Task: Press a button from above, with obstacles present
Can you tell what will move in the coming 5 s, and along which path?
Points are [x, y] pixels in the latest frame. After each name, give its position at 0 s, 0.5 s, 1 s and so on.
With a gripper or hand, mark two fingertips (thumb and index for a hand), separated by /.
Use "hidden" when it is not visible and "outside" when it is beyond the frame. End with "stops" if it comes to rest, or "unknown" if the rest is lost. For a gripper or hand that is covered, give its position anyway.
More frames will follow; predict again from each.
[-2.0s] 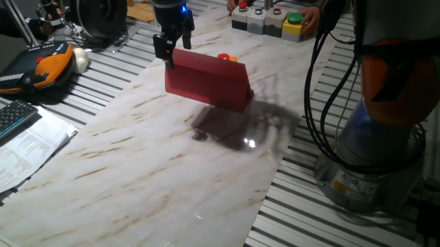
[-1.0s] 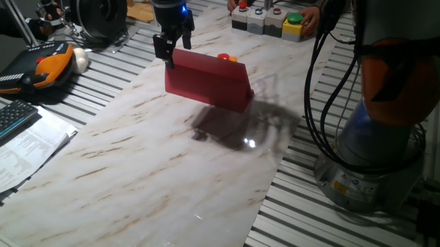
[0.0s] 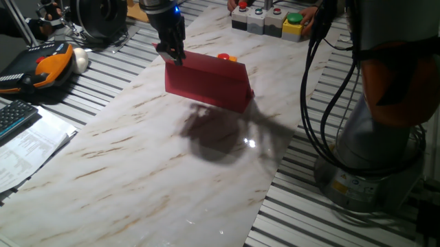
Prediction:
hand on the right: [299, 12]/[301, 24] [299, 12]/[301, 24] [299, 12]/[301, 24] [299, 12]/[301, 24] [299, 12]/[301, 24] [296, 10]/[298, 21] [298, 9]/[301, 21] [299, 9]/[301, 23] [301, 10]/[301, 24] [281, 10]/[286, 21] [260, 23]/[262, 29]
far-left operator hand: [60, 11]/[49, 18] [60, 11]/[49, 18] [60, 11]/[49, 18] [58, 10]/[47, 16] [45, 5]/[34, 11] [33, 2]/[22, 5] [34, 6]/[25, 13] outside outside outside outside
gripper: [177, 62]/[181, 54] [179, 58]/[179, 58] [179, 58]/[179, 58] [179, 58]/[179, 58] [178, 58]/[178, 58] [178, 58]/[178, 58] [179, 58]/[179, 58] [180, 35]/[180, 35] [186, 36]/[186, 36] [198, 40]/[198, 40] [207, 35]/[207, 35]

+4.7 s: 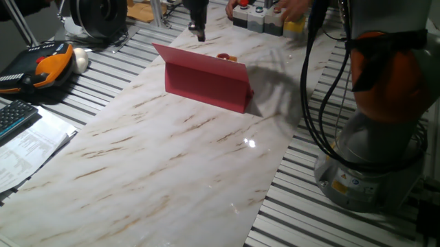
red button on yellow base: [226, 62] [218, 59] [210, 56] [210, 57] [209, 59] [211, 61] stops
hand on the right: [276, 10]/[283, 21] [249, 33]/[248, 34] [222, 56]/[213, 47] [219, 55]/[213, 49] [219, 55]/[212, 51] [221, 55]/[213, 52] [223, 57]/[217, 56] [238, 50]/[231, 51] [275, 31]/[272, 39] [304, 16]/[301, 29] [300, 19]/[294, 30]
gripper: [200, 38]/[200, 38] [209, 33]/[209, 33] [211, 31]/[211, 31] [212, 31]/[212, 31] [213, 35]/[213, 35] [202, 37]/[202, 37] [205, 42]/[205, 42] [209, 50]/[209, 50] [206, 51]/[206, 51] stops

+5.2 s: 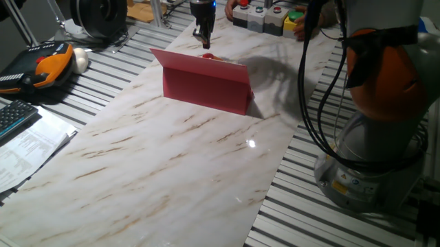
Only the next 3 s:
far-left operator hand: outside outside outside [56, 4]/[45, 7] [45, 1]/[37, 2] outside [25, 3]/[17, 6]
gripper: [204, 47]/[204, 47] [207, 38]/[207, 38] [207, 37]/[207, 37] [207, 37]/[207, 37] [206, 37]/[206, 37] [196, 30]/[196, 30] [191, 23]/[191, 23]

